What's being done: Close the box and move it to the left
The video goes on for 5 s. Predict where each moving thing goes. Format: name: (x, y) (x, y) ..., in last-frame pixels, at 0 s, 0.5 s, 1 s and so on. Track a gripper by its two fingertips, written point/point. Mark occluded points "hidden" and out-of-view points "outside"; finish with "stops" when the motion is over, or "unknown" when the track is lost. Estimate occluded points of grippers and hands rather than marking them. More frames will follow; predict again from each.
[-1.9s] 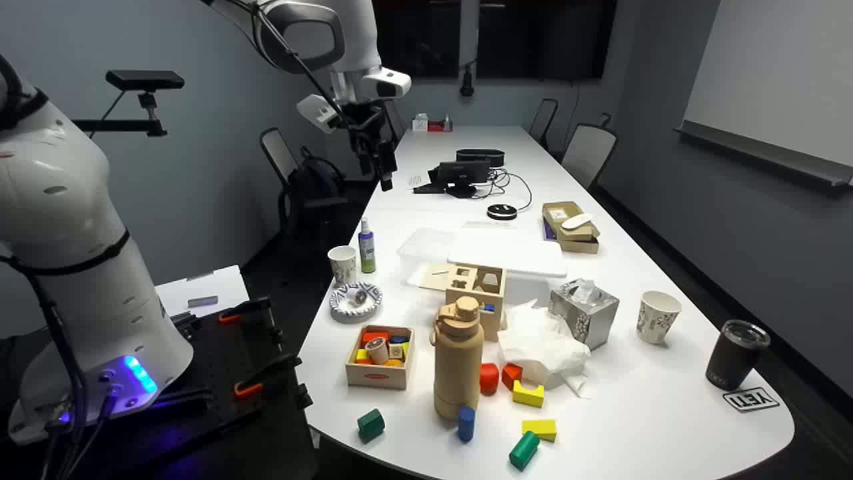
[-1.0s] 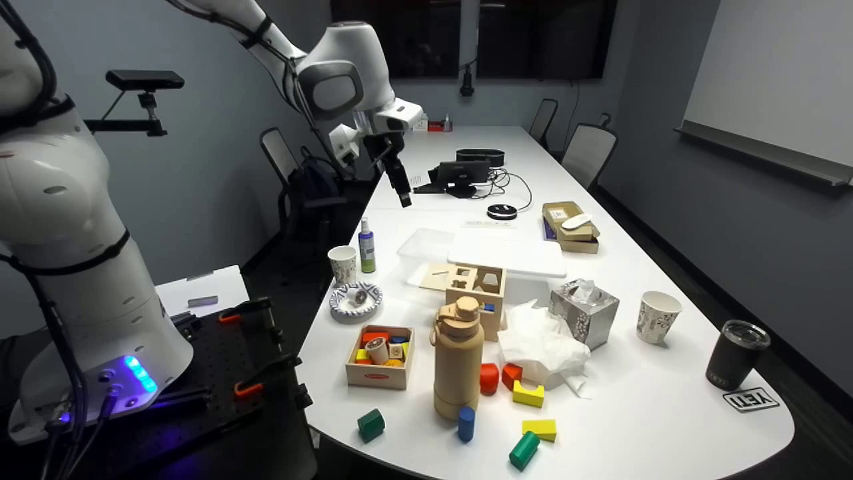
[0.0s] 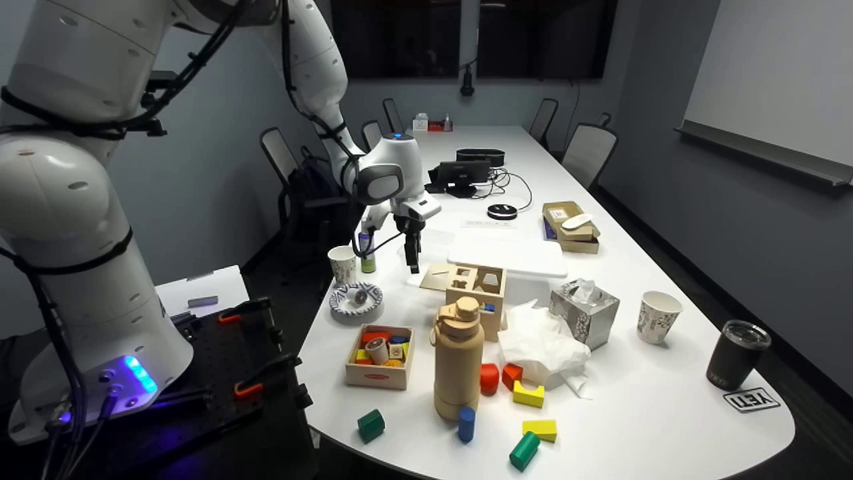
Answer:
gripper: (417, 272)/(418, 252) (419, 285)/(421, 266) (424, 287)/(427, 268) (437, 287)/(441, 267) (446, 289)/(451, 270) (446, 287)/(451, 268) (449, 288)/(454, 269) (441, 286)/(445, 267) (445, 268)/(449, 249) (466, 265)/(470, 245) (478, 281)/(487, 261)

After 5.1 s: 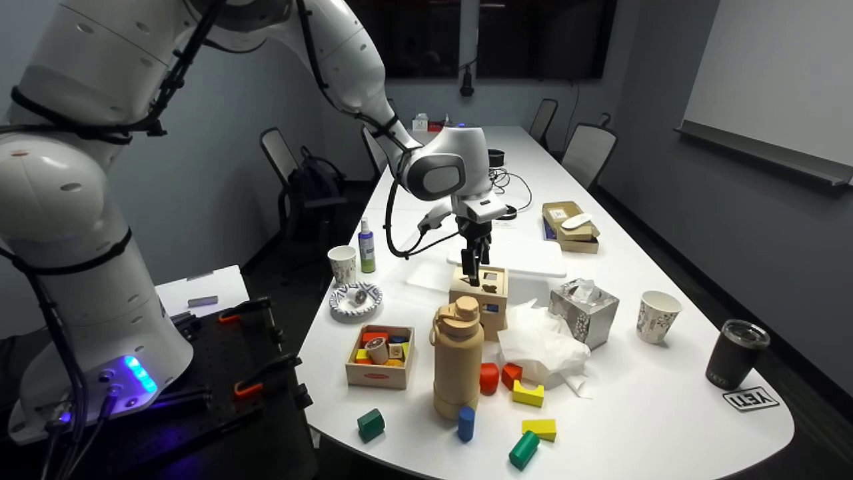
wooden shape sorter box: (478, 300) (478, 300) (478, 300) (478, 300) (478, 298) (474, 295) (456, 291) (437, 293) (422, 292) (407, 291) (396, 289)
gripper: (477, 284)/(486, 264) (470, 296)/(479, 277) (479, 305)/(488, 285) (483, 312)/(490, 293) (488, 311)/(491, 303) (486, 295)/(486, 293) (468, 290)/(468, 290) (447, 290)/(447, 290) (432, 286)/(432, 286) (414, 296)/(414, 292) (404, 305)/(403, 291)

